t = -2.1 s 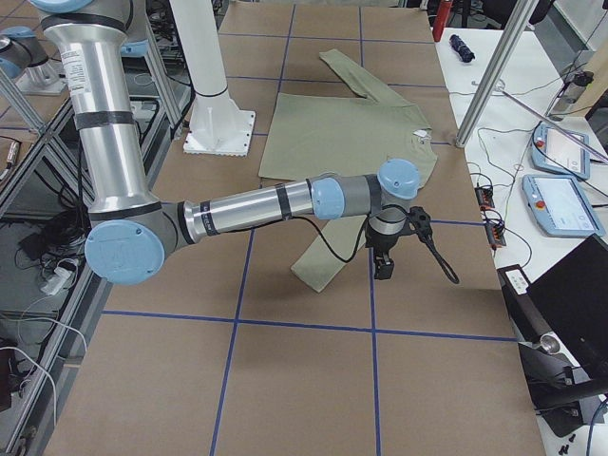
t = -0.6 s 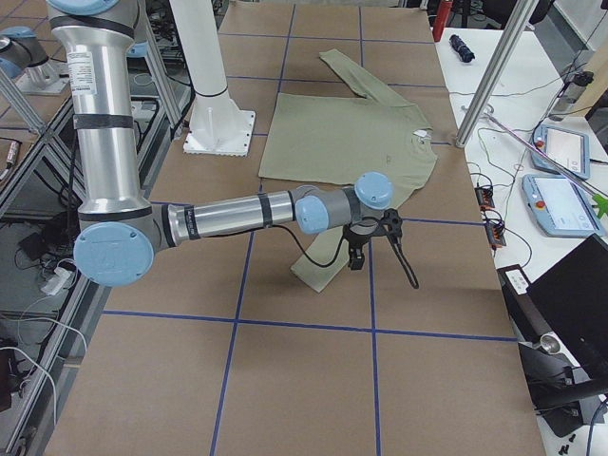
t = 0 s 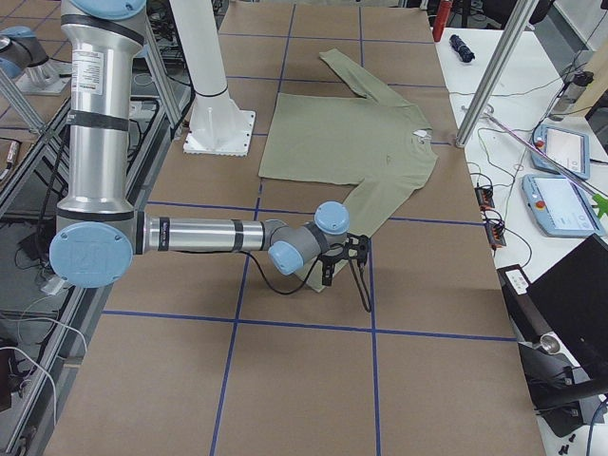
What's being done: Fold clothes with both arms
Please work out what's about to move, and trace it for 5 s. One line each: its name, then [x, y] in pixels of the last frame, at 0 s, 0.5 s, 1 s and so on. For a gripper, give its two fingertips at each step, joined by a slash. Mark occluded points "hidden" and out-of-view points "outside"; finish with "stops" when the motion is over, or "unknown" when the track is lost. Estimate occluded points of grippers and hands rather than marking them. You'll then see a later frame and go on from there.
robot's right gripper: [331, 256]/[328, 281] [324, 270]/[319, 292] [320, 274]/[316, 293] [320, 277]/[316, 292] [317, 286]/[317, 286] [318, 283]/[318, 286] [320, 277]/[316, 294] [320, 279]/[316, 295] [319, 284]/[318, 288] [322, 273]/[322, 274] [344, 213]/[344, 213]

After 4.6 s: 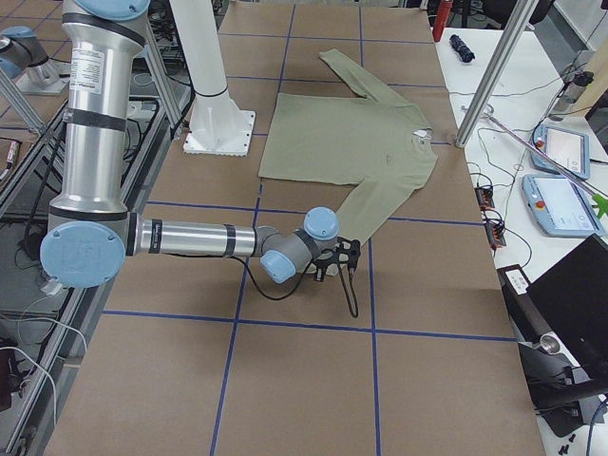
robot's left gripper: outside/[356, 3] outside/[357, 2] outside/[358, 1] outside/[358, 1] outside/[358, 2] outside/[358, 2] outside/[357, 6] [358, 24]/[355, 30] [348, 37]/[346, 42] [342, 43]/[341, 48] [339, 47]/[337, 51]
robot's right gripper: [324, 268]/[324, 269] [348, 201]/[348, 201] [369, 119]/[369, 120] [381, 83]/[380, 83] [372, 78]/[372, 79] [374, 81]/[373, 84] [379, 68]/[373, 84] [377, 68]/[371, 86] [376, 81]/[368, 100] [374, 87]/[367, 106] [374, 107]/[366, 127]

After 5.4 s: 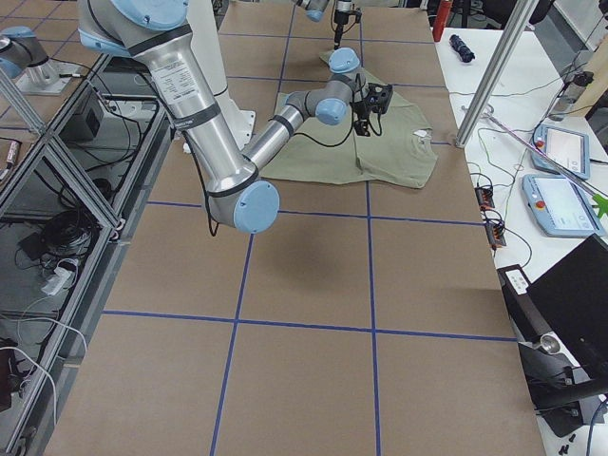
robot's left gripper: [336, 48]/[335, 51] [335, 50]/[333, 53] [333, 52]/[333, 53] [326, 48]/[326, 48] [347, 42]/[347, 42] [369, 70]/[369, 70] [378, 126]/[379, 126] [380, 150]/[380, 150] [377, 152]/[383, 151] [359, 129]/[367, 125] [344, 94]/[348, 91]
robot's right gripper: [376, 114]/[368, 135] [376, 115]/[368, 137] [376, 116]/[368, 137] [379, 121]/[371, 143] [386, 152]/[381, 174] [390, 178]/[385, 202] [391, 187]/[385, 213] [389, 189]/[383, 215] [388, 187]/[381, 213] [377, 172]/[369, 197] [341, 152]/[331, 172]

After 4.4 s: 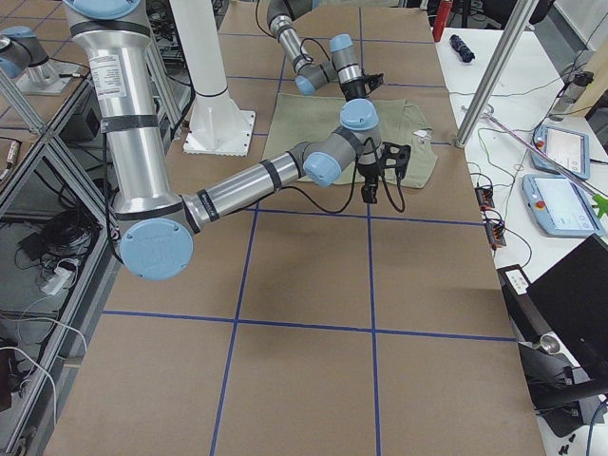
robot's left gripper: [362, 134]/[370, 129] [346, 98]/[350, 95] [338, 82]/[340, 78] [338, 80]/[340, 77] [338, 80]/[340, 76] [338, 80]/[340, 76] [338, 80]/[340, 76] [326, 84]/[330, 83] [302, 87]/[305, 90] [285, 92]/[288, 97] [281, 93]/[284, 98]
robot's right gripper: [381, 176]/[373, 201] [347, 153]/[337, 174] [305, 153]/[293, 171] [278, 159]/[264, 174] [270, 163]/[257, 176] [267, 170]/[258, 179] [259, 173]/[259, 174] [259, 166]/[258, 167] stops

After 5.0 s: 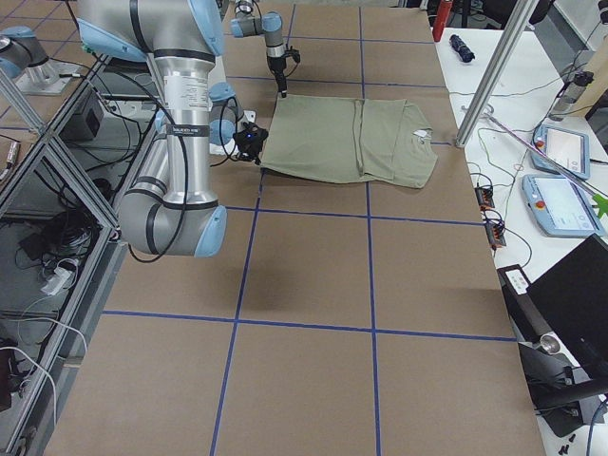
olive green long-sleeve shirt: [348, 140] [348, 140] [348, 140] [343, 137] [339, 135] [351, 138] [362, 141] [370, 141] [375, 141] stops
robot's left gripper: [281, 93]/[284, 98] [281, 94]/[283, 98] [279, 97]/[279, 97] [274, 94]/[274, 95] [269, 76]/[269, 76] [286, 64]/[287, 64] [326, 65]/[326, 65] [358, 73]/[358, 73] [377, 83]/[377, 83] [385, 91]/[385, 91] [388, 92]/[388, 93]
robot's right gripper: [259, 164]/[258, 164] [259, 164]/[258, 164] [259, 163]/[259, 163] [254, 158]/[254, 159] [256, 148]/[255, 148] [289, 130]/[289, 130] [336, 129]/[336, 130] [379, 148]/[379, 148] [401, 162]/[400, 162] [408, 170]/[407, 171] [412, 174]/[411, 174]

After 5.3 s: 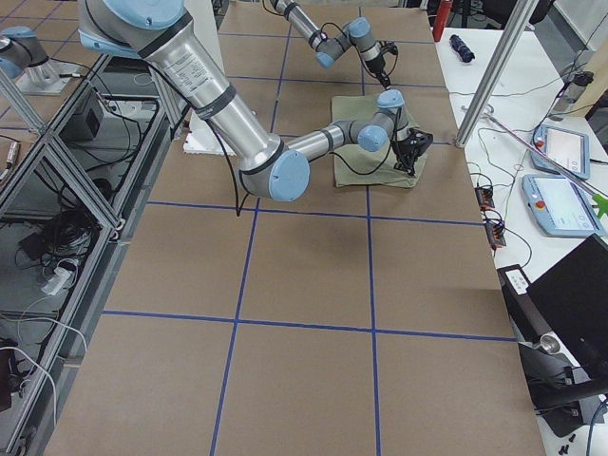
olive green long-sleeve shirt: [377, 142] [377, 142] [377, 142] [377, 142] [377, 142] [377, 142] [365, 145] [338, 153] [312, 161] [303, 164] [302, 164]
robot's left gripper: [389, 93]/[389, 94] [389, 91]/[392, 94] [390, 84]/[394, 87] [388, 82]/[392, 84] [388, 81]/[392, 83] [389, 80]/[392, 82] [388, 79]/[392, 81] [386, 76]/[389, 78] [369, 75]/[374, 74] [355, 81]/[361, 80] [340, 88]/[346, 87]
robot's right gripper: [412, 175]/[411, 175] [417, 170]/[410, 178] [395, 161]/[383, 180] [365, 167]/[350, 184] [354, 172]/[340, 187] [347, 175]/[338, 184] [339, 183]/[338, 183] [304, 172]/[304, 173] [241, 163]/[241, 163] [217, 157]/[208, 164] [248, 140]/[230, 155]

